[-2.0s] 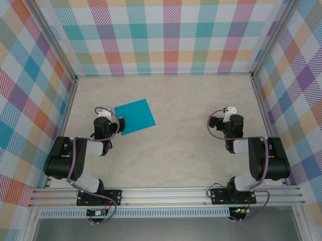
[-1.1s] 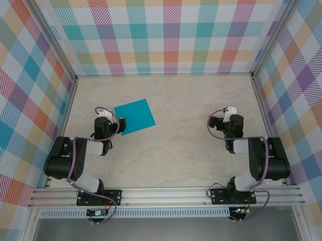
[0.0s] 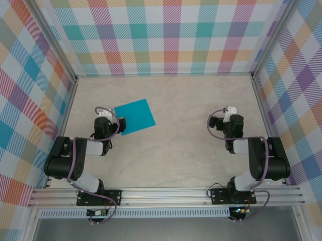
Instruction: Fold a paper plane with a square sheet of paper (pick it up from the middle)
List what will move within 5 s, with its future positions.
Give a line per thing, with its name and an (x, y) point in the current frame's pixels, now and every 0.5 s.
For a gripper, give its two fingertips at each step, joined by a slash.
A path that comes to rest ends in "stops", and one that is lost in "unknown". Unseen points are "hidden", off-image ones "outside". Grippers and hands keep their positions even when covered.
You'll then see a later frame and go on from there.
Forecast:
teal square sheet of paper: (134, 116) (134, 116) (134, 116) (134, 116) (134, 116) (134, 116) (134, 116) (145, 123) (149, 125) (152, 128) (156, 131)
robot's left gripper: (104, 119)/(121, 118) (105, 119)/(122, 118) (101, 116)/(118, 114) (96, 132)/(108, 121) (124, 133)/(137, 124) (135, 117)/(150, 109) (138, 121)/(152, 113) (149, 128)/(162, 120) (159, 135)/(173, 128) (149, 130)/(164, 121) (138, 130)/(153, 121)
robot's right gripper: (213, 115)/(229, 116) (211, 116)/(227, 115) (213, 107)/(230, 109) (206, 125)/(218, 133) (202, 128)/(211, 137) (197, 128)/(207, 138) (194, 128)/(203, 137) (194, 129)/(204, 138) (194, 125)/(205, 134) (189, 112)/(198, 120) (181, 113)/(190, 121)

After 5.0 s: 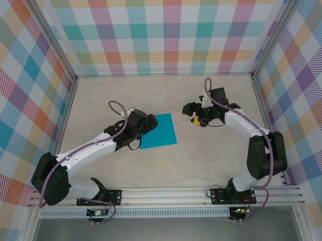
teal square sheet of paper: (156, 131) (156, 131) (160, 132) (166, 135) (171, 137) (171, 137) (173, 138) stops
robot's left gripper: (138, 130)/(153, 121) (130, 137)/(145, 128) (127, 140)/(141, 131) (128, 139)/(141, 131) (127, 135)/(141, 128) (124, 136)/(138, 129) (128, 136)/(141, 128) (130, 136)/(144, 128) (130, 135)/(144, 128) stops
robot's right gripper: (182, 113)/(191, 120) (176, 123)/(185, 129) (162, 130)/(170, 134) (164, 135)/(173, 138) (172, 135)/(182, 138) (172, 132)/(181, 134) (175, 133)/(187, 137) (171, 136)/(189, 138) (167, 137)/(184, 138) stops

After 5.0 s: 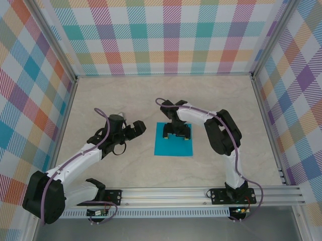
teal square sheet of paper: (174, 139) (174, 139) (173, 140) (174, 139) (171, 136) (166, 131) (164, 135) (168, 139) (172, 139) stops
robot's left gripper: (129, 133)/(143, 126) (129, 133)/(143, 126) (129, 134)/(143, 127) (129, 135)/(143, 127) (129, 135)/(142, 128) (130, 136)/(142, 127) (139, 135)/(148, 125) (149, 138)/(158, 130) (160, 139)/(169, 132) (166, 137)/(171, 133) (168, 135)/(170, 134)
robot's right gripper: (169, 138)/(184, 139) (168, 138)/(184, 138) (165, 138)/(182, 139) (165, 140)/(181, 140) (168, 138)/(176, 138) (164, 128)/(169, 130) (165, 135)/(170, 138) (168, 135)/(178, 140) (174, 136)/(185, 141) stops

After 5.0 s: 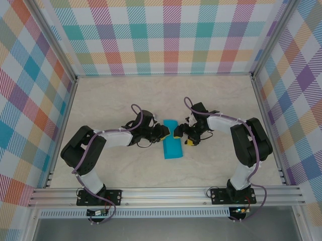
teal square sheet of paper: (172, 140) (172, 140) (172, 141) (170, 139) (168, 135) (165, 132) (165, 133) (167, 135) stops
robot's left gripper: (168, 135)/(170, 134) (168, 136)/(168, 136) (168, 137)/(168, 137) (166, 138)/(167, 138) (154, 135)/(159, 132) (146, 132)/(152, 128) (150, 137)/(157, 132) (155, 141)/(162, 136) (159, 138)/(162, 136) (161, 136)/(162, 136) (159, 138)/(164, 135)
robot's right gripper: (175, 138)/(185, 143) (175, 136)/(184, 141) (173, 136)/(181, 141) (172, 137)/(178, 142) (172, 135)/(175, 138) (167, 126)/(169, 129) (168, 132)/(172, 136) (169, 133)/(175, 138) (170, 135)/(176, 141) stops

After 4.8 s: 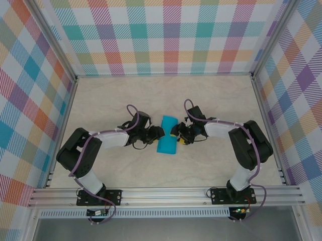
robot's left gripper: (159, 138)/(164, 135) (162, 137)/(164, 136) (162, 134)/(162, 134) (162, 134)/(163, 134) (150, 133)/(156, 129) (142, 134)/(149, 130) (142, 134)/(149, 130) (142, 135)/(149, 131) (142, 136)/(149, 131) (142, 136)/(150, 132) (149, 135)/(151, 134)

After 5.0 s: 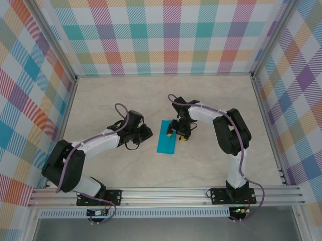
robot's left gripper: (149, 135)/(151, 134) (162, 132)/(162, 132) (162, 135)/(162, 135) stops
robot's right gripper: (170, 136)/(180, 139) (170, 136)/(180, 139) (170, 136)/(180, 139) (169, 134)/(180, 138) (172, 133)/(172, 133) (172, 135)/(172, 135) (175, 140)/(175, 140) (172, 136)/(172, 136) (173, 142)/(173, 142) stops

